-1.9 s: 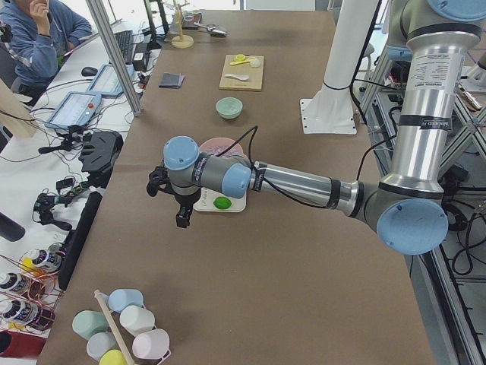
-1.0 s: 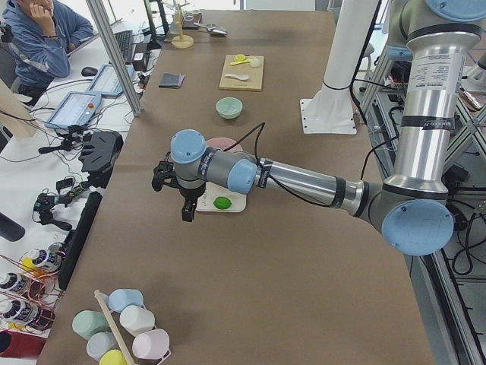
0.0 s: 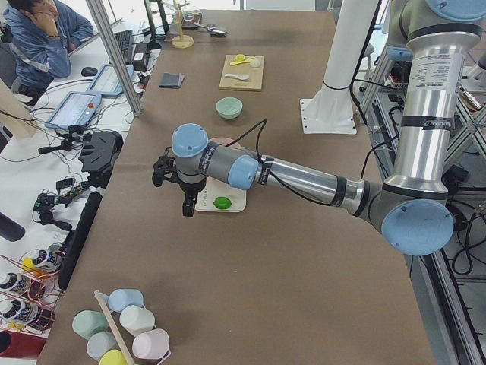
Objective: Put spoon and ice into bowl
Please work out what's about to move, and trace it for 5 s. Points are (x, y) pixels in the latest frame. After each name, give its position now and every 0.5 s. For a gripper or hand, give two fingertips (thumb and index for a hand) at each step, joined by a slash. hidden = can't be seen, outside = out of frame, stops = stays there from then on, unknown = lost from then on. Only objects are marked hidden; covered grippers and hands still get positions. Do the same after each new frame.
left black gripper: (185, 216)/(191, 217) (189, 193)/(194, 194) (194, 170)/(198, 170) (204, 159)/(208, 160) (212, 155)/(216, 156) (214, 157)/(218, 159) (215, 158)/(219, 160) (215, 159)/(219, 162) stops
right black gripper: outside outside (228, 13)/(229, 13) (227, 20)/(228, 20) (225, 26)/(228, 26) (225, 31)/(227, 31) (225, 34)/(227, 34) (225, 36)/(227, 36) (225, 39)/(227, 39) (225, 41)/(228, 41) (225, 44)/(227, 44)
person's hand: (34, 14)/(40, 9) (43, 13)/(50, 7) (53, 12)/(60, 6) (50, 10)/(55, 4) (46, 9)/(48, 3) (43, 10)/(45, 4) (40, 10)/(43, 4) (37, 10)/(42, 4) (35, 10)/(40, 4) (34, 14)/(38, 9) (33, 17)/(38, 12)

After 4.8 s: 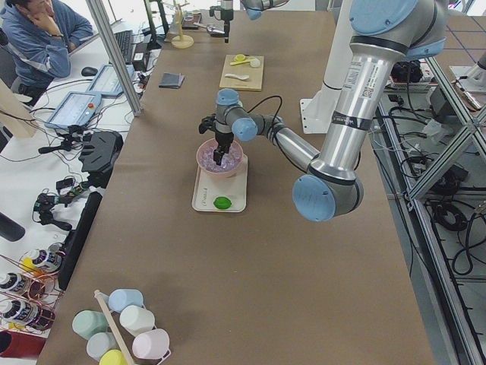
clear ice cube: (222, 161) (222, 161) (222, 161) (222, 159) (222, 153) (220, 151) (219, 148) (222, 136) (225, 124) (228, 111) hidden
left black gripper: (215, 161)/(219, 165) (217, 160)/(222, 164) (219, 159)/(224, 163) (219, 156)/(225, 160) (219, 151)/(225, 155) (217, 148)/(223, 152) (216, 146)/(222, 150) (219, 134)/(225, 138) (223, 121)/(228, 125) (226, 109)/(231, 112) (222, 112)/(227, 114)
right black gripper: (226, 43)/(228, 43) (225, 45)/(227, 45) (224, 47)/(226, 48) (223, 53)/(226, 53) (223, 61)/(226, 61) (226, 68)/(228, 69) (229, 75)/(231, 77) (229, 75)/(231, 78) stops
person's hand: (33, 17)/(37, 12) (34, 18)/(39, 12) (35, 19)/(40, 12) (38, 19)/(43, 12) (44, 18)/(48, 12) (45, 18)/(48, 11) (45, 17)/(48, 10) (40, 17)/(43, 11) (35, 18)/(39, 12) (30, 18)/(34, 13) (27, 17)/(29, 11)

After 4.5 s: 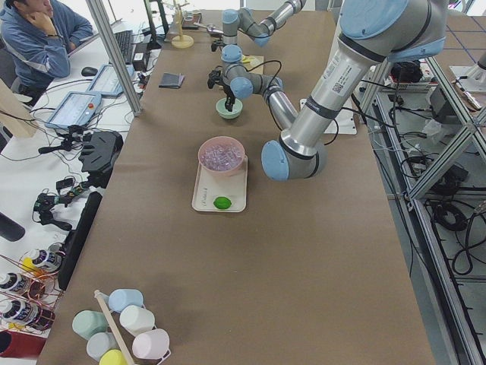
left black gripper: (226, 108)/(231, 111) (222, 112)/(226, 115) (217, 116)/(222, 118) (213, 120)/(217, 122) (208, 127)/(213, 129) (203, 136)/(209, 137) (200, 168)/(206, 170) (197, 200)/(203, 203) (194, 232)/(201, 235) (200, 245)/(206, 247) (205, 257)/(212, 259)
right black gripper: (229, 75)/(230, 78) (225, 77)/(227, 79) (222, 78)/(224, 80) (219, 80)/(221, 81) (221, 88)/(223, 89) (223, 94)/(226, 96) (224, 69)/(226, 70) (224, 43)/(226, 43) (224, 17)/(226, 17) (225, 15)/(228, 15) (227, 12)/(229, 12)
person's hand: (30, 18)/(33, 13) (27, 17)/(29, 11) (25, 16)/(24, 9) stops

